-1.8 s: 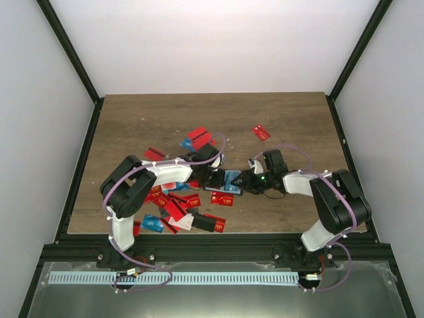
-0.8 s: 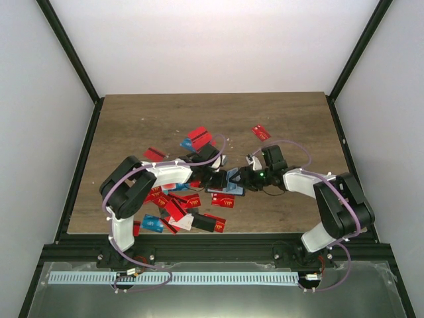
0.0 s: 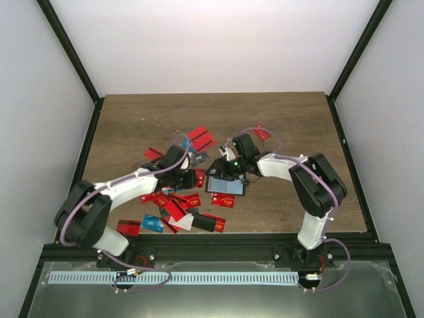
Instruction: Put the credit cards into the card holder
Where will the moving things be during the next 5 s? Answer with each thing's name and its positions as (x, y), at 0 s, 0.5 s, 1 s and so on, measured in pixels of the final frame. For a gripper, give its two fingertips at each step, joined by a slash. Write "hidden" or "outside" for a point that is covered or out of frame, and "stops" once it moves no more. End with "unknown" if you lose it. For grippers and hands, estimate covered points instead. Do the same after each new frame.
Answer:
black card: (203, 222) (203, 222) (203, 222) (203, 223) (203, 225) (201, 227) (199, 229) (196, 223) (194, 211) (200, 177) (214, 168)
robot's left gripper: (196, 182)/(197, 182) (180, 198)/(184, 198) (180, 217)/(186, 216) (187, 236)/(193, 236) (190, 236)/(198, 233) (195, 235)/(202, 232) (197, 234)/(200, 233) (196, 228)/(197, 228) (193, 213)/(193, 213) (193, 172)/(193, 172) (215, 167)/(215, 167)
robot's right gripper: (206, 174)/(213, 176) (210, 172)/(218, 174) (205, 204)/(214, 202) (201, 218)/(209, 215) (199, 223)/(207, 219) (196, 224)/(204, 221) (195, 225)/(202, 222) (195, 224)/(202, 221) (195, 218)/(203, 215) (222, 181)/(228, 181) (226, 177)/(227, 176)

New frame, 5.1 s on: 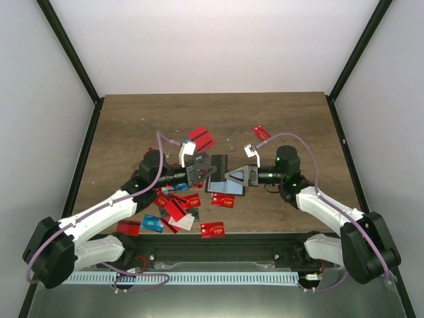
black card: (219, 168) (221, 169) (227, 170) (233, 180) (234, 183) (232, 181) (230, 181) (229, 181) stops
robot's left gripper: (217, 168)/(217, 168) (219, 169)/(219, 169) (216, 168)/(221, 169) (199, 173)/(208, 172) (199, 176)/(204, 176) (200, 178)/(204, 179) (202, 180)/(205, 180) stops
robot's right gripper: (226, 175)/(227, 174) (226, 172)/(226, 172) (230, 172)/(230, 172) (236, 182)/(236, 182) (237, 185)/(237, 185) (235, 182)/(236, 182) (234, 182)/(234, 182) (232, 182)/(232, 182) stops

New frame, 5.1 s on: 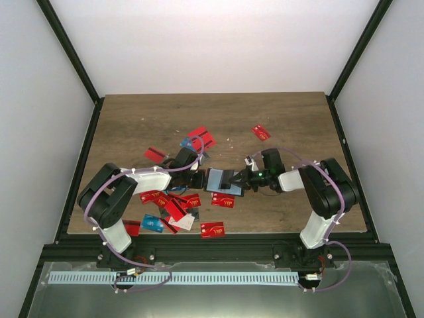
black card: (227, 179) (223, 180) (219, 180) (216, 180) stops
robot's left gripper: (205, 181)/(207, 181) (205, 182)/(207, 182) (206, 182)/(207, 182) (206, 182)/(207, 182) (204, 183)/(206, 183) (202, 180)/(204, 180) (202, 182)/(203, 182) (202, 182)/(204, 182) (202, 184)/(204, 184) (205, 202)/(208, 202) (207, 214)/(209, 214)
robot's right gripper: (229, 181)/(229, 181) (227, 182)/(227, 183) (220, 180)/(220, 181) (218, 180)/(218, 180) (217, 177)/(223, 181) (217, 177)/(226, 182) (216, 177)/(224, 182) (214, 177)/(223, 182) (213, 177)/(222, 181) (224, 191)/(234, 194) (224, 229)/(235, 232)

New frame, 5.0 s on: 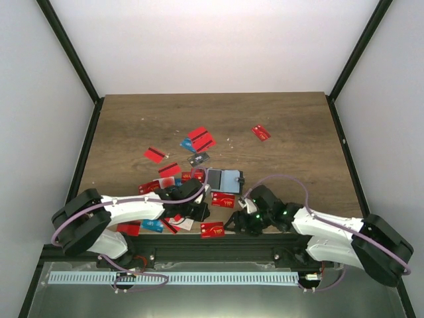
red VIP card: (213, 230) (213, 230) (213, 230) (211, 229) (210, 225) (219, 198) (215, 190) (212, 194) (211, 199) stops
robot's left gripper: (207, 214)/(209, 214) (207, 218)/(209, 218) (207, 218)/(209, 219) (207, 219)/(209, 219) (206, 218)/(208, 219) (207, 195)/(210, 197) (210, 174)/(216, 182) (205, 184)/(209, 195) (208, 199)/(209, 201) stops
robot's right gripper: (224, 228)/(235, 232) (216, 235)/(227, 239) (214, 234)/(223, 239) (215, 234)/(219, 237) (216, 231)/(217, 231) (224, 206)/(224, 206) (222, 194)/(223, 194) (221, 202)/(221, 202) (221, 204)/(221, 204) stops

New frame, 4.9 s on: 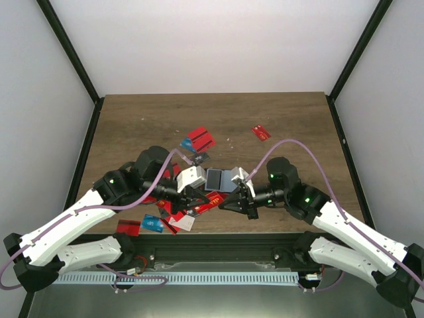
red VIP card: (209, 202) (211, 191) (213, 183) (217, 178) (216, 181) (217, 182) (218, 180) (220, 179) (223, 176) stops
robot's left gripper: (209, 201)/(209, 201) (215, 195)/(215, 195) (215, 178)/(215, 178) (218, 175)/(218, 175) (217, 179)/(217, 179) (218, 179)/(218, 179) (219, 178)/(219, 178) (221, 176)/(221, 176) (224, 174)/(224, 174) stops
robot's right gripper: (219, 206)/(219, 206) (217, 190)/(224, 179) (234, 173)/(247, 173) (229, 177)/(241, 179) (228, 183)/(240, 185) (231, 174)/(242, 178) (234, 173)/(245, 179) stops

